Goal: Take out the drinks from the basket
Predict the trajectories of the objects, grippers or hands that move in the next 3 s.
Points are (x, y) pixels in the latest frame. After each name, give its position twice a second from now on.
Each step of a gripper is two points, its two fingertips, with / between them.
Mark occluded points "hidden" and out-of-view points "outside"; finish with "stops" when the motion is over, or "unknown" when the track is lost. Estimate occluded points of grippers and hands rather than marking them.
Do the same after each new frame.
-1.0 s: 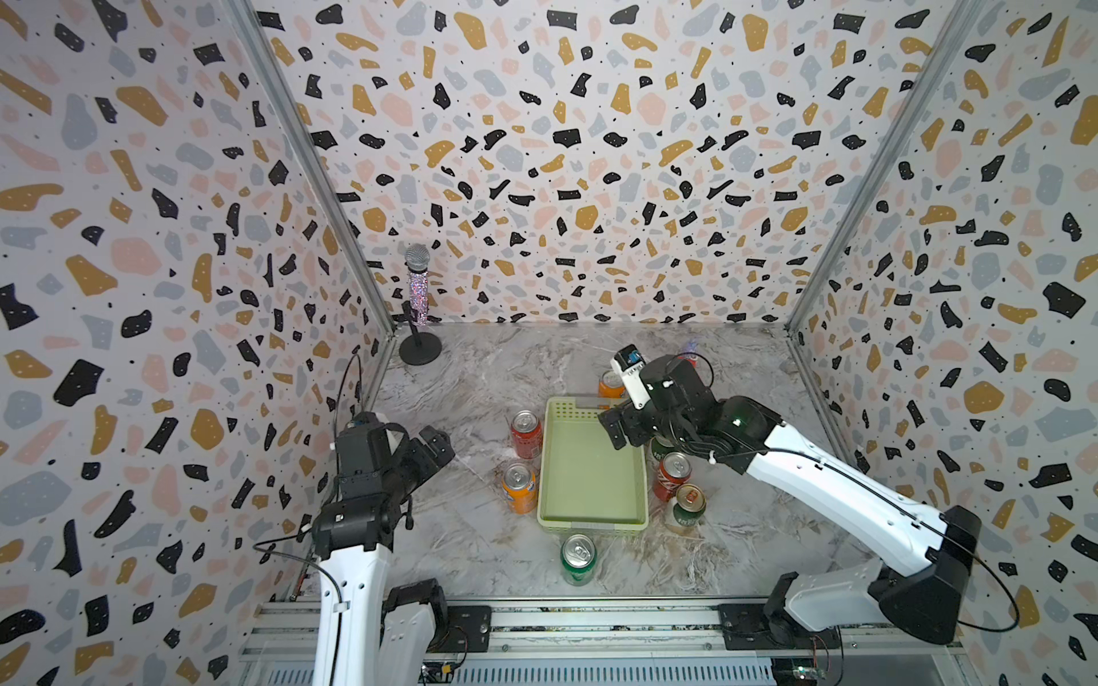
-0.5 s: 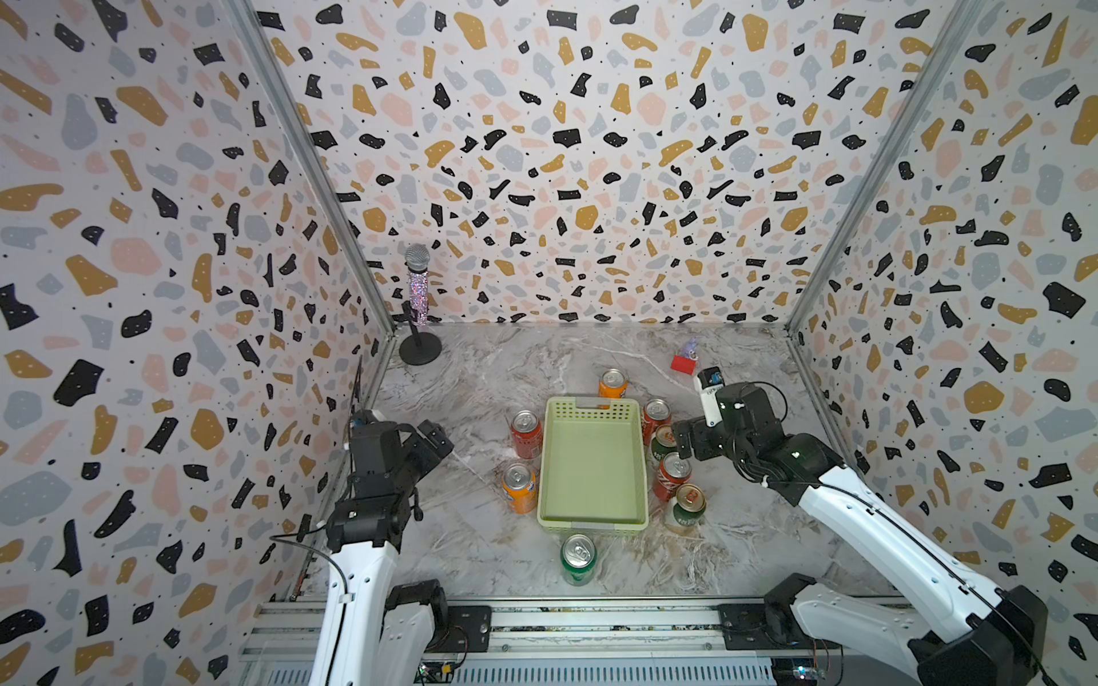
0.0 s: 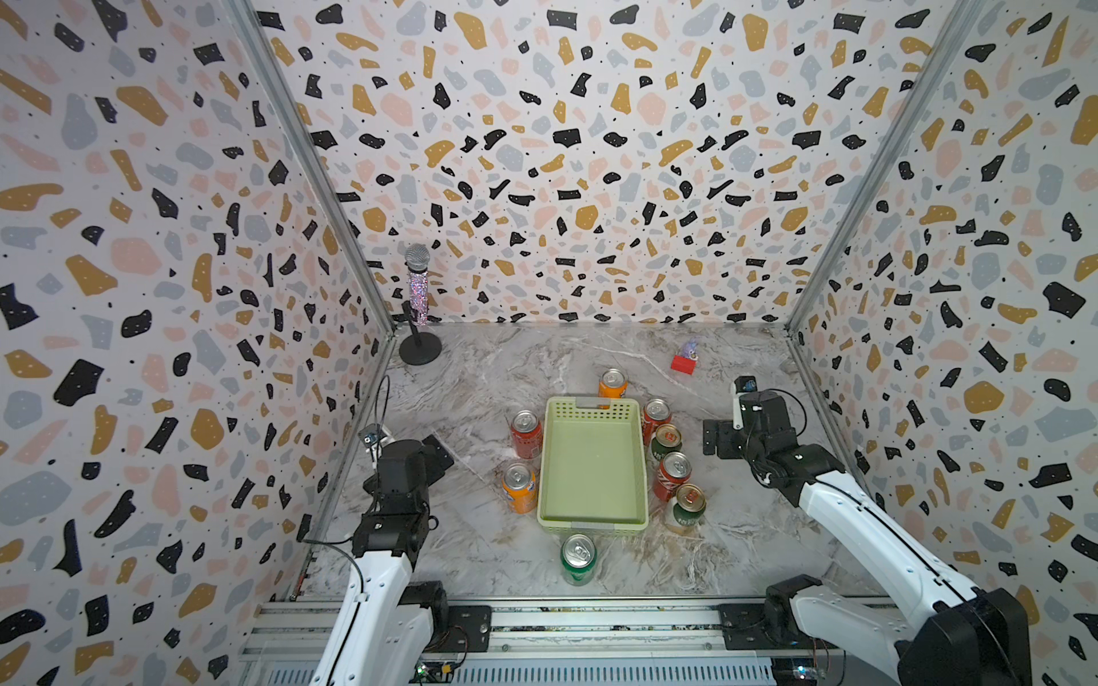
left gripper: (453, 461)/(437, 442) (461, 461)/(448, 444) (467, 445)/(450, 436) stops
right gripper: (705, 451)/(705, 424) (724, 456)/(726, 429) (732, 449)/(740, 433) (738, 443)/(751, 435) (740, 442)/(754, 435) (732, 447)/(743, 435) (725, 452)/(732, 434)

